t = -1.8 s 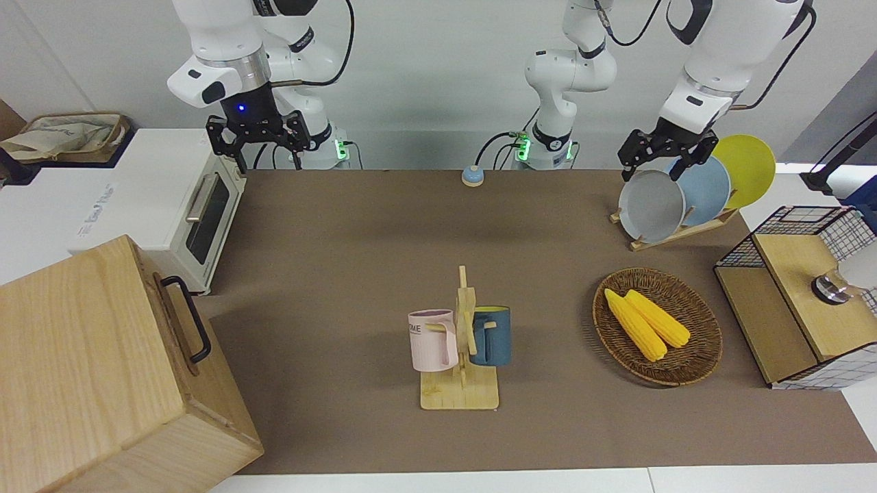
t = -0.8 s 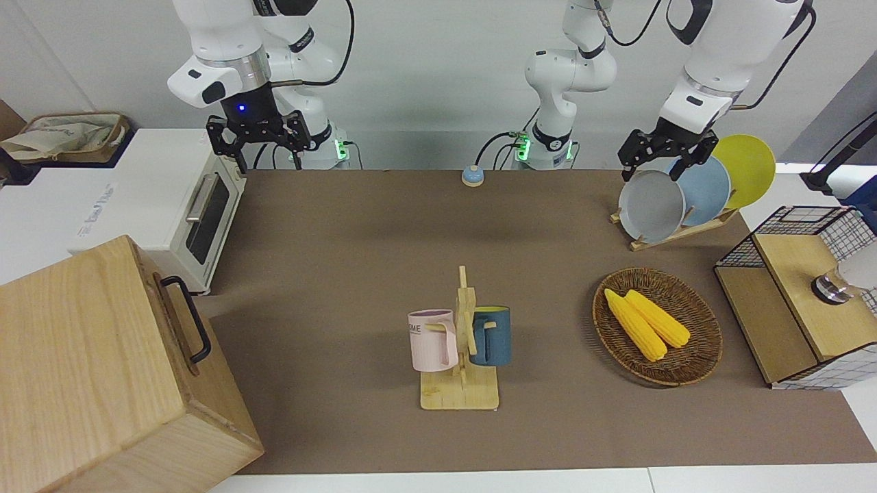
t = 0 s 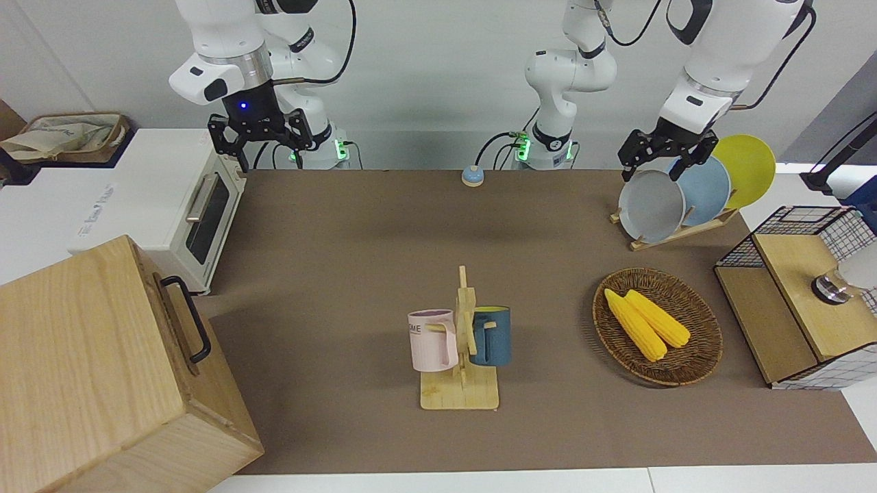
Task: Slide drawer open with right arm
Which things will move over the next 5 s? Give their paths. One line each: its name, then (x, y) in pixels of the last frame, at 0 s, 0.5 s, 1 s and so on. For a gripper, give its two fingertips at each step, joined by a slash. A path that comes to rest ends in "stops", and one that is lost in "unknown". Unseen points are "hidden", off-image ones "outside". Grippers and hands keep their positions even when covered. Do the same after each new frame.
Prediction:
left gripper: (244, 170)/(300, 167) (243, 169)/(300, 166) (251, 164)/(308, 166) (270, 174)/(322, 187) (278, 191)/(322, 213) (288, 207)/(323, 233) (295, 222)/(322, 248) (289, 235)/(313, 260) (274, 251)/(295, 276) (240, 268)/(262, 293) (199, 294)/(222, 314)

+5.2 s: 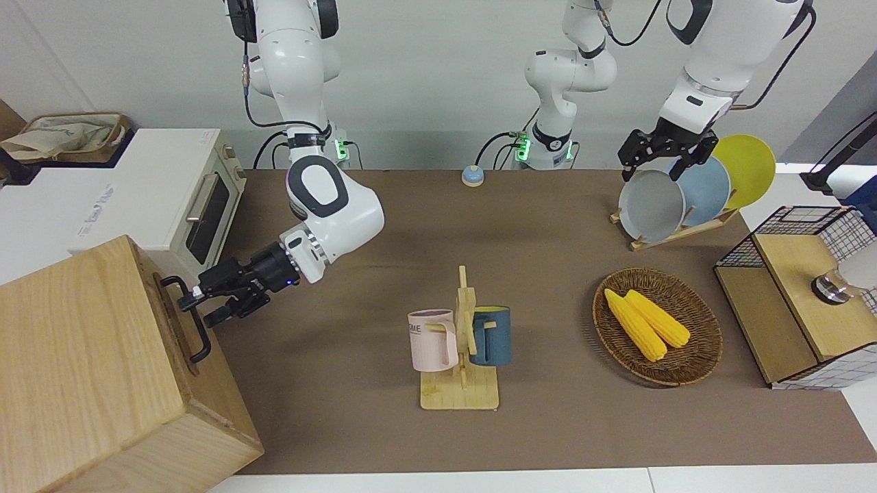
wooden drawer with black handle: (116, 368) (116, 368) (116, 368) (151, 350) (181, 334) (209, 320) (237, 304) (247, 299) stops
small green box: hidden hidden hidden (178, 319) (199, 309) (229, 294) (260, 277) (272, 270) stops
left gripper: (181, 305)/(206, 323) (179, 314)/(192, 323) (178, 319)/(186, 326) (221, 298)/(229, 304) (256, 280)/(263, 288) (287, 265)/(294, 273) (317, 248)/(323, 256) (327, 241)/(334, 249) (330, 231)/(339, 246) (326, 217)/(346, 244) (331, 215)/(348, 243)

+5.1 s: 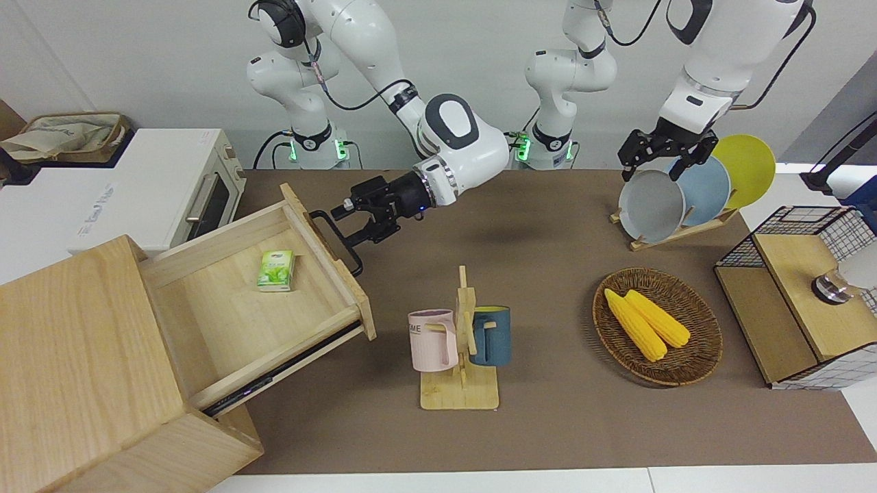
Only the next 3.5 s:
left gripper: (332, 215)/(348, 242) (354, 202)/(366, 231) (362, 202)/(380, 226) (365, 205)/(392, 223) (337, 197)/(375, 207) (301, 187)/(351, 189) (266, 178)/(321, 174) (257, 178)/(310, 174)

